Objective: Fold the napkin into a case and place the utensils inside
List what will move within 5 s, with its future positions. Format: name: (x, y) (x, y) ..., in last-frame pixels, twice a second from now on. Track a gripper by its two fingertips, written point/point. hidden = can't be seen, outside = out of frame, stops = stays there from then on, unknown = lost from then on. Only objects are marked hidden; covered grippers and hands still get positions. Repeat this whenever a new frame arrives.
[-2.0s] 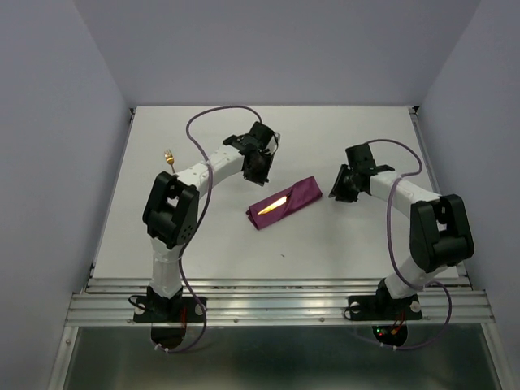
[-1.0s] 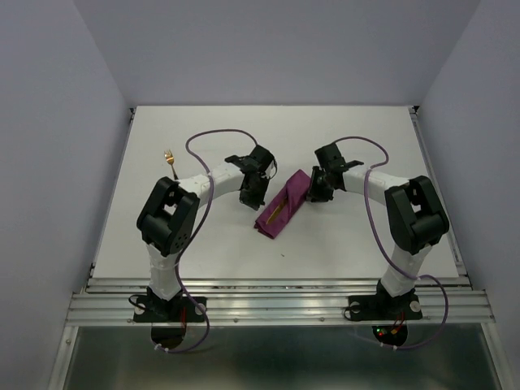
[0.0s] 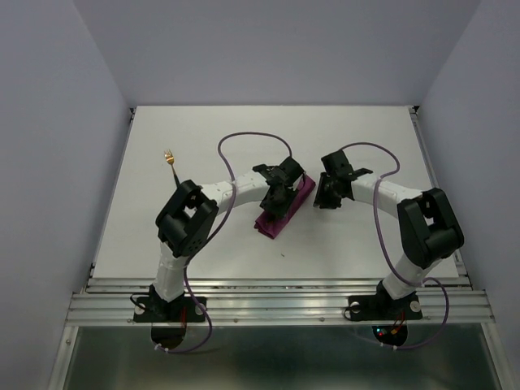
robot's left gripper: (273, 213)/(281, 218) (275, 214)/(279, 217) (274, 211)/(278, 214) (271, 208)/(277, 212) (272, 209)/(278, 212) (272, 208)/(279, 213) (273, 209)/(278, 212) (271, 207)/(274, 210) (269, 205)/(272, 207) (269, 203)/(273, 206) (270, 204)/(277, 209)

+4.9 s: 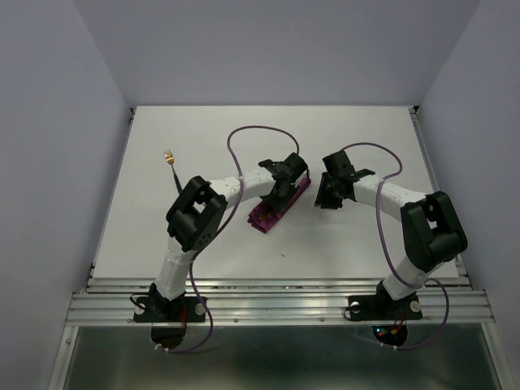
purple folded napkin: (279, 202) (279, 202) (277, 199) (274, 197) (273, 197) (273, 196) stops
gold knife: (280, 198) (281, 197) (279, 193) (277, 191) (276, 190) (274, 188) (273, 187) stops
robot's left gripper: (269, 203)/(277, 209) (272, 206)/(276, 209) (270, 203)/(273, 205) (266, 200)/(269, 203) (269, 200)/(272, 203) (265, 197)/(268, 199) (264, 195)/(267, 197) (264, 195)/(267, 197) (262, 193)/(265, 195) (261, 192)/(264, 195) (257, 189)/(266, 196)
robot's right gripper: (316, 204)/(321, 206) (316, 204)/(321, 206) (316, 204)/(321, 205) (316, 203)/(321, 205) (316, 203)/(321, 205) (303, 198)/(309, 201) (285, 193)/(291, 198) (281, 195)/(282, 196) stops

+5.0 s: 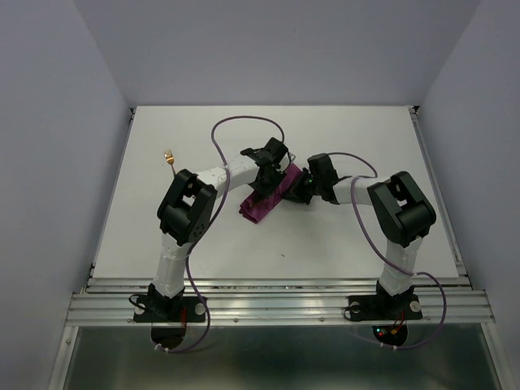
gold fork with dark handle: (175, 172) (175, 172) (175, 172) (175, 172) (175, 172) (177, 170) (177, 170) (177, 170) (179, 171) (202, 188) (207, 189)
robot's left gripper: (257, 189)/(266, 196) (246, 168)/(256, 173) (200, 167)/(207, 166) (170, 176)/(181, 171) (175, 190)/(191, 182) (184, 168)/(199, 163) (181, 162)/(195, 158) (175, 169)/(181, 166) (178, 173)/(180, 172) (200, 190)/(204, 187) (201, 190)/(212, 183)
robot's right gripper: (281, 196)/(281, 196) (281, 189)/(288, 194) (283, 177)/(283, 178) (281, 183)/(281, 183) (283, 176)/(284, 176) (287, 183)/(288, 183) stops

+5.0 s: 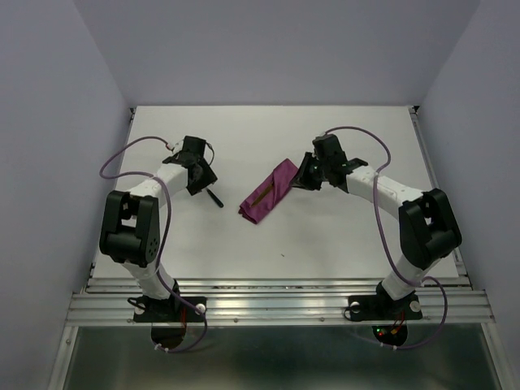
gold fork with dark handle: (207, 189) (207, 189) (213, 175) (214, 172) (214, 173) (220, 174) (223, 180) (236, 184) (254, 208) (254, 208) (258, 205)
robot's left gripper: (201, 190)/(212, 183) (211, 208)/(229, 200) (225, 181)/(241, 174) (221, 157)/(241, 154) (213, 168)/(232, 172) (221, 171)/(224, 171) (223, 174)/(225, 174) (240, 175)/(242, 176) (259, 205)/(261, 206) (259, 205)/(261, 206) (262, 202)/(264, 203)
robot's right gripper: (289, 184)/(290, 185) (288, 185)/(290, 186) (288, 186)/(290, 187) (288, 188)/(290, 189) (287, 190)/(290, 191) (287, 190)/(289, 191) (288, 180)/(292, 181) (305, 165)/(307, 166) (299, 167)/(301, 168) stops

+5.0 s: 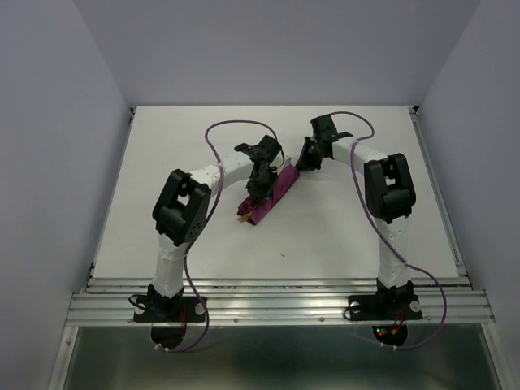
gold fork with dark handle: (258, 205) (266, 198) stops
robot's left gripper: (262, 202)/(264, 203) (269, 197)/(271, 199) (272, 194)/(274, 195) (268, 192)/(274, 196) (264, 197)/(269, 200) (262, 204)/(265, 206) (265, 202)/(265, 202) (271, 197)/(271, 197) (267, 194)/(274, 198) (266, 200)/(269, 202) (268, 201)/(269, 201)

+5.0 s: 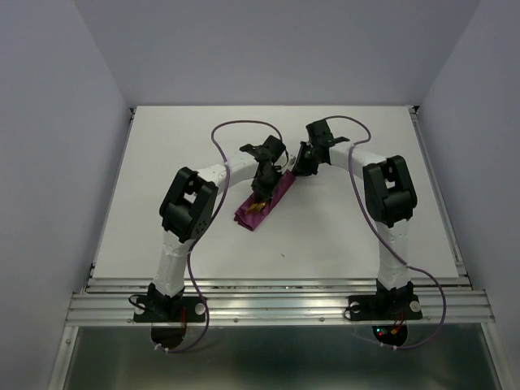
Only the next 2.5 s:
robot's left gripper: (268, 201)/(269, 201) (265, 197)/(270, 199) (257, 193)/(257, 193) (238, 218)/(238, 218) (239, 216)/(239, 216) (241, 189)/(241, 189)
robot's right gripper: (292, 174)/(294, 175) (296, 174)/(298, 175) (294, 165)/(294, 165) (271, 188)/(271, 188) (271, 191)/(271, 191) (291, 148)/(317, 155)

